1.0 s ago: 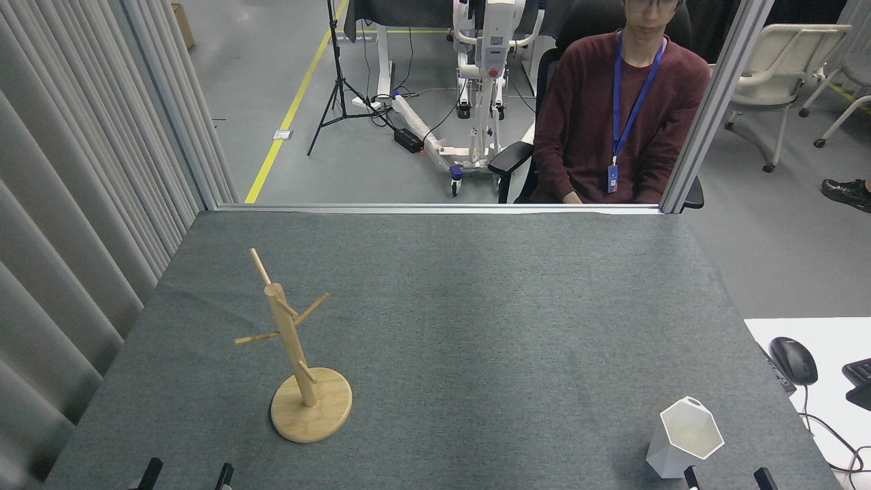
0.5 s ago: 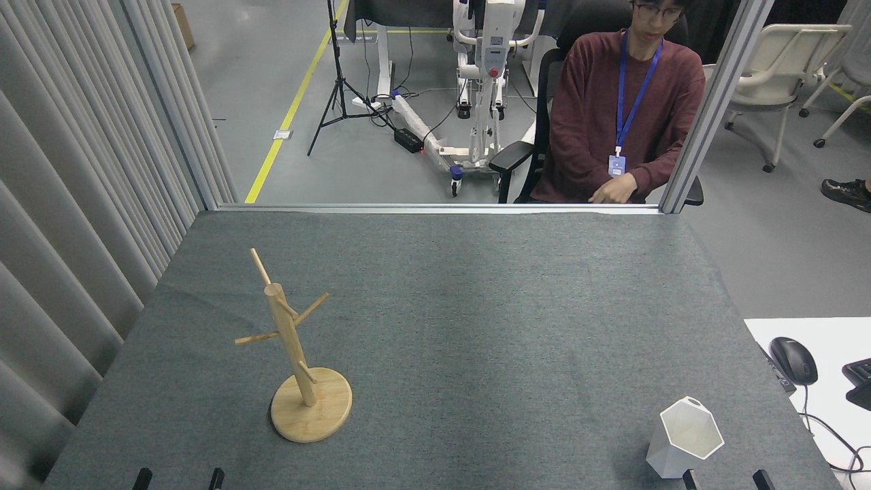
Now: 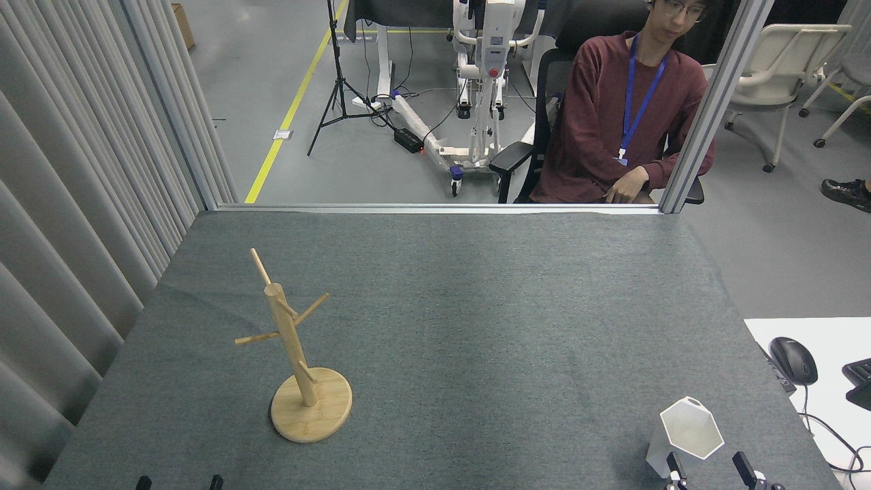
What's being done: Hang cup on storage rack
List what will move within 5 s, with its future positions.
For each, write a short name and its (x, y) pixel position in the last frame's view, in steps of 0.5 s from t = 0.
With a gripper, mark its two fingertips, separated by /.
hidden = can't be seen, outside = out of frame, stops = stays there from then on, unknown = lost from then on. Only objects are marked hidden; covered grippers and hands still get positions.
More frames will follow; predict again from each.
white hexagonal cup: (683, 438) (683, 438) (677, 428) (673, 389) (553, 380) (482, 391) (448, 408) (438, 422) (435, 426) stops
robot's left gripper: (163, 478)/(227, 478) (161, 482)/(225, 481) (162, 475)/(227, 475) (347, 438)/(399, 474) (439, 427)/(487, 476) (440, 423)/(488, 473) (438, 422)/(486, 471) (435, 419)/(483, 468) (444, 420)/(476, 451) stops
robot's right gripper: (737, 452)/(675, 453) (721, 431)/(662, 433) (699, 419)/(660, 422) (695, 380)/(655, 386) (571, 370)/(531, 383) (495, 379)/(455, 399) (467, 401)/(427, 425) (453, 411)/(413, 437) (452, 412)/(407, 441) (465, 408)/(404, 447) (562, 355)/(498, 365)

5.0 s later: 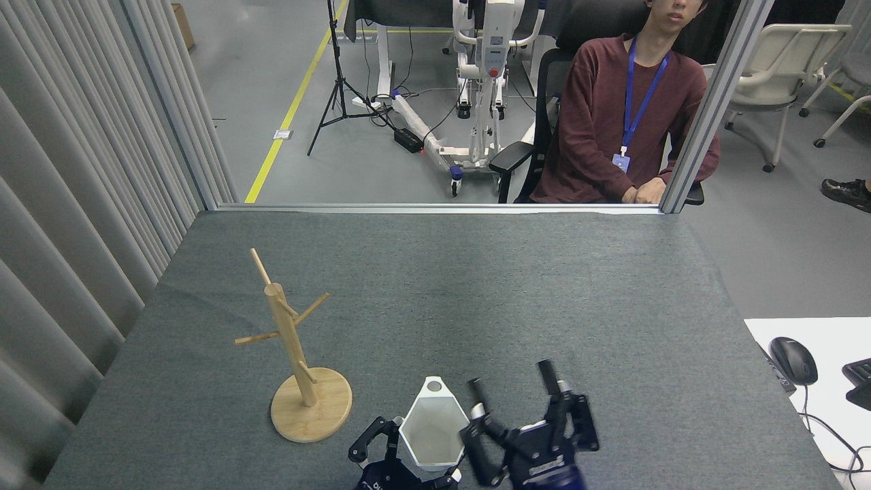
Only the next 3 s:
white hexagonal cup: (435, 427) (398, 417) (262, 395) (213, 374) (254, 370) (271, 373) (273, 374)
robot's left gripper: (441, 418)/(475, 451) (401, 407)/(436, 435) (237, 386)/(280, 400) (215, 361)/(258, 374) (249, 356)/(288, 374) (260, 357)/(312, 387) (239, 419)/(295, 444)
robot's right gripper: (548, 358)/(482, 372) (681, 431)/(623, 423) (678, 455)/(621, 455) (678, 450)/(620, 451) (678, 442)/(620, 443) stops

